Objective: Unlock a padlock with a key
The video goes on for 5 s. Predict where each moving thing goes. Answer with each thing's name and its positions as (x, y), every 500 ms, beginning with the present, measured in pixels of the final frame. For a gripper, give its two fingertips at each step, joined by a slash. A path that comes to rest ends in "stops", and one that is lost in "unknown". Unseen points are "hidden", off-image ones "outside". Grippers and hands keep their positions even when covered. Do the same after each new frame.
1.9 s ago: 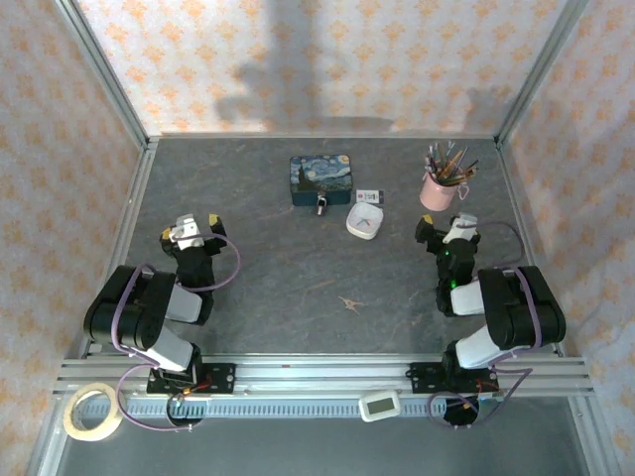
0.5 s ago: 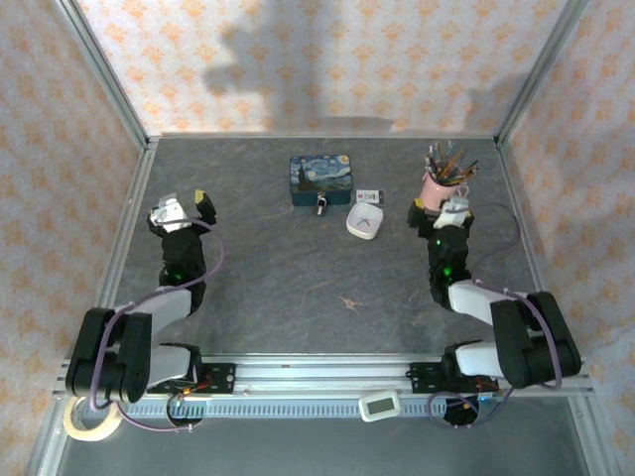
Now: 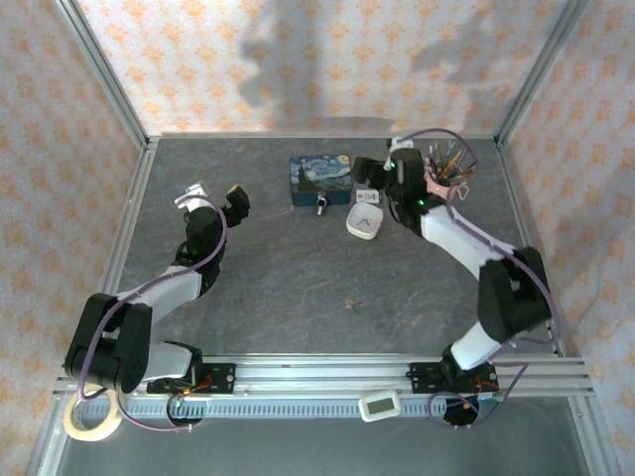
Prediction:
blue painted tin box: (320, 180) (320, 180) (300, 185) (269, 202) (263, 206) stops
small padlock: (321, 206) (321, 206) (307, 209) (281, 227) (275, 232) hidden hidden hidden hidden hidden hidden
small metal keys: (350, 303) (350, 303) (350, 303) (350, 303) (350, 303) hidden hidden hidden hidden (322, 258) (320, 252)
robot's left gripper: (211, 195)/(241, 183) (213, 202)/(240, 188) (219, 222)/(243, 208) (215, 216)/(237, 203) (245, 222)/(267, 212) (272, 222)/(295, 214) (269, 216)/(292, 208) (269, 216)/(292, 208) (282, 222)/(303, 216) (304, 228)/(316, 224) (320, 234)/(325, 232)
robot's right gripper: (357, 163)/(387, 160) (333, 174)/(357, 171) (315, 183)/(332, 178) (273, 203)/(289, 194) (302, 213)/(323, 203) (331, 297)/(347, 288) (339, 308)/(351, 301) (341, 301)/(343, 300) (338, 277)/(338, 277) (326, 260)/(326, 260) (318, 246)/(318, 246)

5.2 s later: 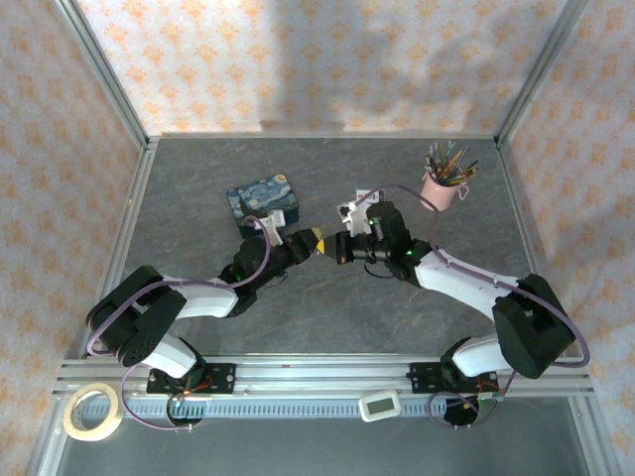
small metal keys: (319, 249) (317, 243) (317, 242) (319, 238) (320, 234) (320, 226) (318, 212) stops
robot's left gripper: (321, 233)/(325, 231) (322, 228)/(322, 228) (323, 223)/(323, 223) (326, 222)/(326, 222) (326, 220)/(326, 220) (308, 210)/(316, 207) (314, 209)/(319, 204) (319, 209)/(322, 204) (322, 209)/(322, 209) (321, 205)/(321, 205) (316, 196)/(316, 196)
robot's right gripper: (318, 245)/(318, 245) (326, 237)/(330, 234) (321, 236)/(325, 232) (319, 240)/(322, 236) (317, 240)/(318, 238) (323, 226)/(323, 226) (322, 217)/(322, 217) (318, 221)/(318, 221) (319, 222)/(319, 222) (323, 210)/(331, 203) (327, 209)/(333, 203)

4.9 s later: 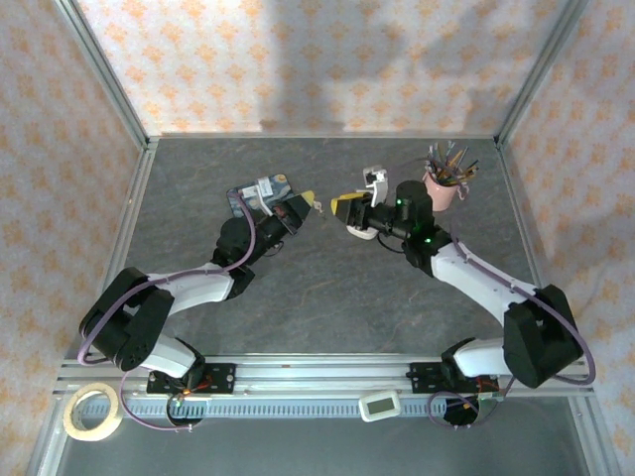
small metal keys: (319, 208) (319, 213) (319, 216) (320, 218) (323, 219) (330, 216) (334, 213) (333, 214) (329, 218) (322, 232) (311, 245)
robot's left gripper: (317, 194)/(317, 194) (316, 199)/(316, 199) (320, 202)/(320, 202) (302, 199)/(308, 204) (278, 205)/(285, 200) (265, 236)/(280, 224) (273, 236)/(289, 227) (277, 226)/(288, 219) (283, 220)/(285, 218) (287, 223)/(287, 222) (290, 224)/(290, 223)
robot's right gripper: (330, 204)/(337, 198) (323, 211)/(326, 206) (317, 214)/(318, 212) (318, 215)/(318, 215) (316, 220)/(316, 220) (331, 215)/(331, 215) (335, 213)/(335, 213) (333, 214)/(333, 214) (330, 216)/(330, 216) (323, 230)/(323, 230) (310, 244)/(310, 244)

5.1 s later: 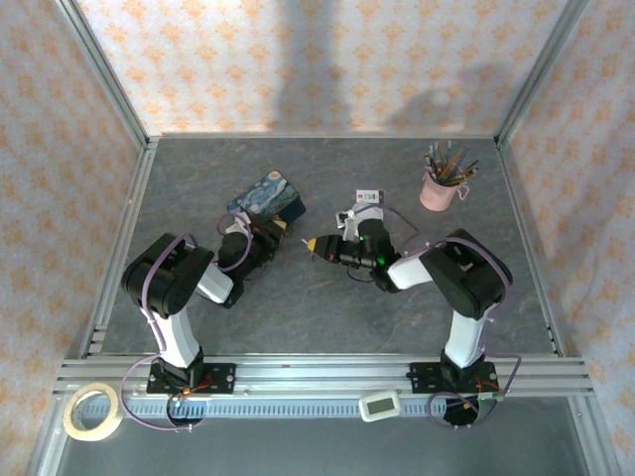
small metal keys: (309, 246) (302, 243) (300, 241) (300, 241) (301, 240) (302, 239) (300, 237) (301, 236) (298, 233) stops
robot's right gripper: (307, 246)/(307, 246) (301, 244)/(301, 244) (298, 241)/(298, 241) (299, 242)/(299, 242) (301, 240)/(301, 240) (300, 239)/(300, 239) (298, 236)/(298, 236) (299, 233)/(299, 233) (296, 231)/(296, 231) (293, 227)/(293, 227) (305, 228)/(307, 230)

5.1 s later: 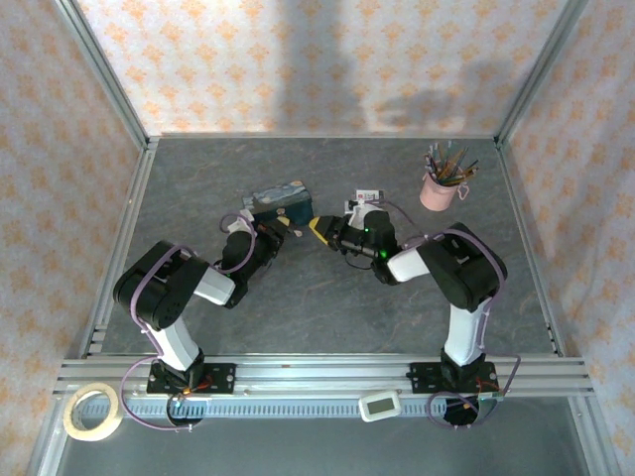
small padlock: (285, 223) (285, 223) (287, 224) (289, 223) (289, 225) (291, 229) (291, 228) (293, 230) (295, 240) (295, 247) (295, 248)
small metal keys: (297, 233) (298, 234) (299, 234) (300, 233) (300, 235) (300, 238) (301, 237) (303, 239) (303, 251) (303, 258) (304, 258)
robot's left gripper: (293, 219)/(293, 219) (293, 220)/(293, 219) (295, 221)/(296, 220) (297, 219)/(297, 219) (297, 227)/(299, 222) (300, 227)/(300, 227) (302, 231)/(302, 231) (302, 227)/(302, 227) (306, 239)/(306, 239) (303, 247)/(304, 246) (280, 247)/(286, 239)
robot's right gripper: (308, 226)/(310, 228) (302, 233)/(305, 235) (299, 234)/(301, 236) (299, 234)/(299, 234) (298, 236)/(298, 237) (299, 238)/(299, 238) (299, 241)/(299, 241) (299, 237)/(299, 237) (313, 238)/(316, 243) (329, 237)/(339, 238) (299, 245)/(310, 239)

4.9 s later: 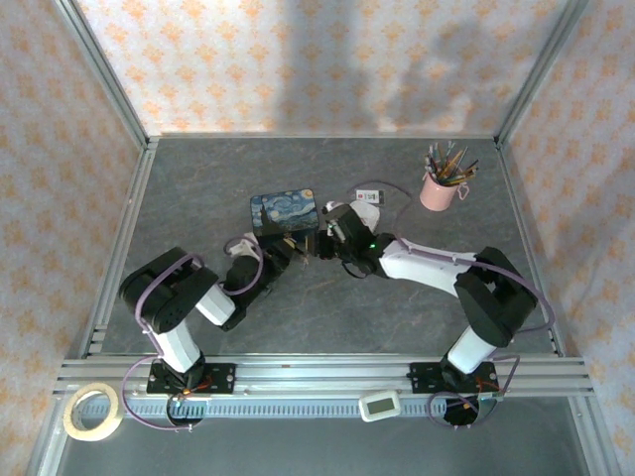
small padlock: (296, 248) (294, 247) (294, 248) (293, 247) (290, 247) (290, 248) (289, 246) (287, 244) (283, 242) stops
robot's left gripper: (291, 250)/(297, 242) (250, 232)/(258, 220) (250, 236)/(259, 224) (250, 234)/(259, 222) (252, 211)/(262, 200) (261, 213)/(267, 207) (260, 211)/(264, 206) (261, 214)/(269, 205) (266, 229)/(271, 223) (279, 236)/(281, 232) (281, 227)/(281, 227)
robot's right gripper: (307, 243)/(318, 240) (292, 258)/(303, 248) (291, 261)/(301, 250) (295, 256)/(296, 254) (291, 255)/(291, 254) (292, 252)/(293, 251) (290, 251)/(290, 249) (290, 250)/(291, 249) (280, 248)/(281, 247) stops

